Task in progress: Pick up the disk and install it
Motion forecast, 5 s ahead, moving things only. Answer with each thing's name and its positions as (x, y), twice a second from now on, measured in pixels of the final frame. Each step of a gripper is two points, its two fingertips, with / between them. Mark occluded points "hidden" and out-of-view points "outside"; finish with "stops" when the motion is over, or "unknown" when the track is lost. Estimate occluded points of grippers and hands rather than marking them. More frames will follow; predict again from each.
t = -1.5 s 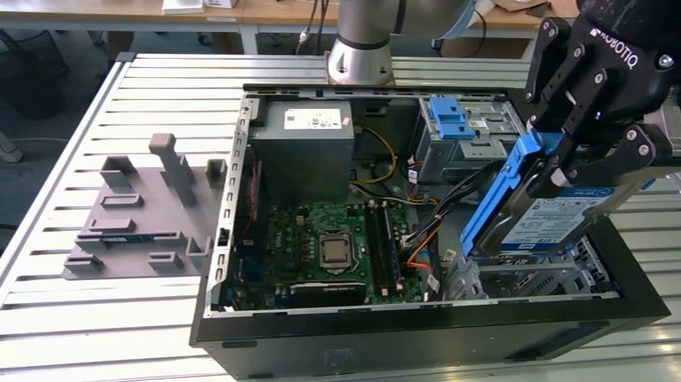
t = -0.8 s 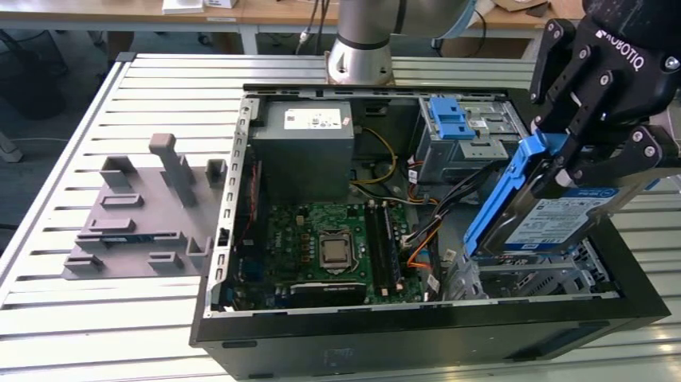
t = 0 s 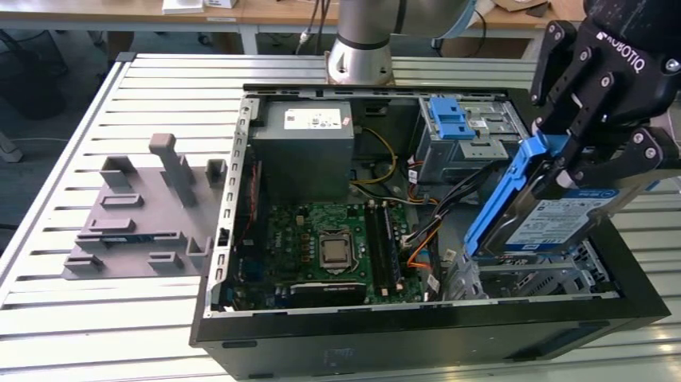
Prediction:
hard disk in blue caddy: (557, 202) (558, 203) (560, 203) (561, 204) (562, 205) (562, 207) (562, 208) (561, 210) (560, 211) (558, 213) (555, 215)
gripper: (531, 165)/(544, 192) (535, 166)/(548, 193) (536, 167)/(549, 194) (538, 169)/(551, 195) (538, 170)/(551, 196) (538, 171)/(551, 197) (539, 173)/(551, 198) (539, 174)/(551, 200) (537, 176)/(550, 201) (535, 179)/(548, 204) (533, 182)/(545, 207)

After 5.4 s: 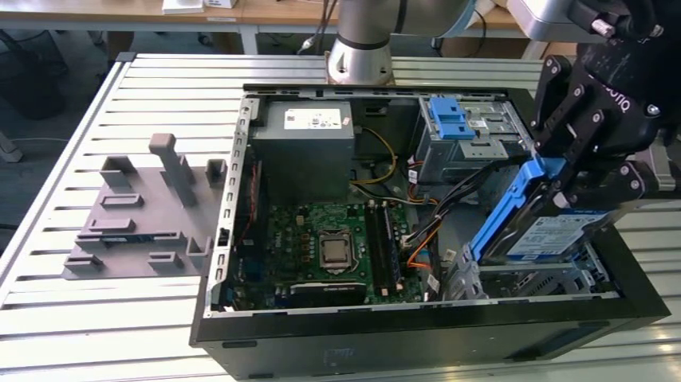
hard disk in blue caddy: (553, 218) (551, 220) (549, 222) (546, 225) (543, 227) (541, 229) (539, 230) (538, 232) (538, 232) (536, 234) (533, 237)
gripper: (532, 184)/(543, 209) (529, 187)/(541, 212) (527, 190)/(538, 215) (525, 193)/(536, 218) (523, 196)/(534, 221) (521, 199)/(531, 224) (519, 201)/(529, 226) (519, 201)/(529, 226) (518, 202)/(529, 227) (516, 205)/(526, 230) (514, 209)/(524, 233)

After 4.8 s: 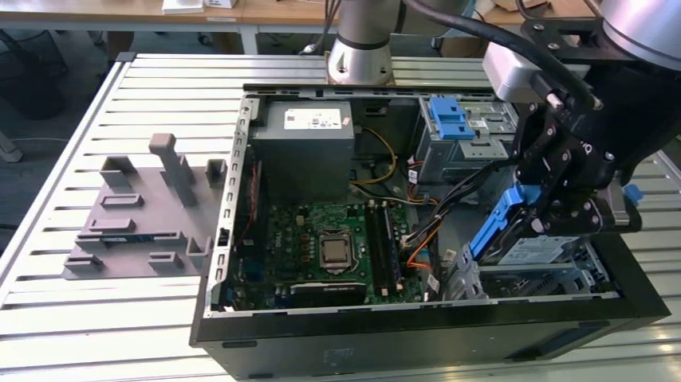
hard disk in blue caddy: (534, 236) (531, 239) (529, 242) (527, 243) (518, 256) (509, 267) (503, 275) stops
gripper: (515, 207)/(525, 232) (512, 211)/(521, 236) (509, 215)/(518, 239) (508, 216)/(518, 240) (508, 216)/(517, 240) (507, 213)/(519, 243) (506, 215)/(517, 246) (505, 227)/(510, 242) (507, 235)/(508, 235) stops

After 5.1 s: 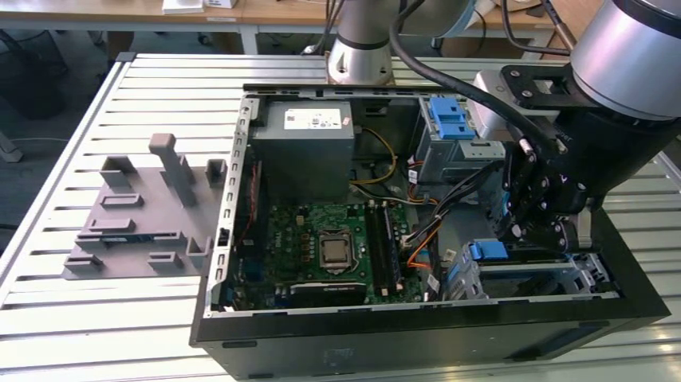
gripper: (507, 235)/(507, 236) (508, 235)/(508, 236) (516, 235)/(516, 235) (522, 234)/(522, 235) (526, 232)/(526, 233) (534, 230)/(534, 231) (547, 228)/(547, 228) (553, 224)/(553, 225) (552, 219)/(552, 220) (552, 219)/(552, 219) (548, 213)/(549, 213)

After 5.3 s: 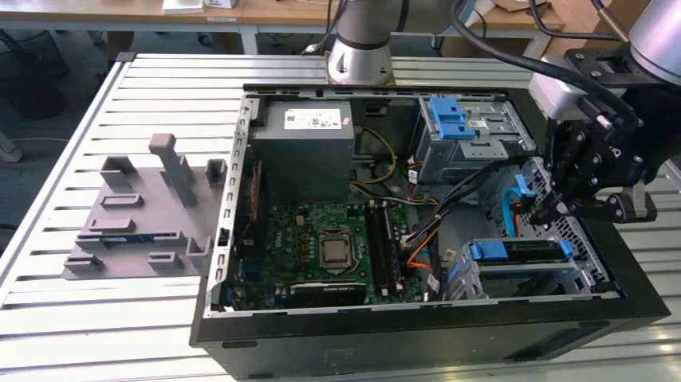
gripper: (549, 213)/(549, 213) (548, 214)/(549, 215) (546, 213)/(549, 219) (543, 209)/(549, 221) (541, 210)/(547, 222) (539, 211)/(546, 223) (538, 210)/(543, 221) (539, 214)/(542, 218) (539, 214)/(541, 219) (539, 218)/(542, 223) (542, 225)/(544, 230)

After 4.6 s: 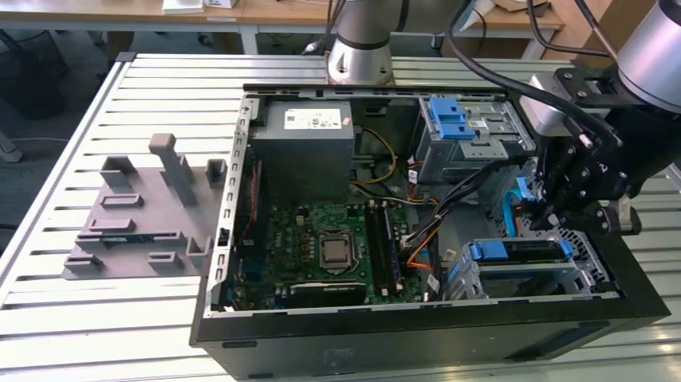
gripper: (540, 220)/(542, 225) (542, 225)/(544, 230) (541, 226)/(543, 231) (542, 226)/(545, 231) (542, 228)/(545, 233) (541, 231)/(544, 236) stops

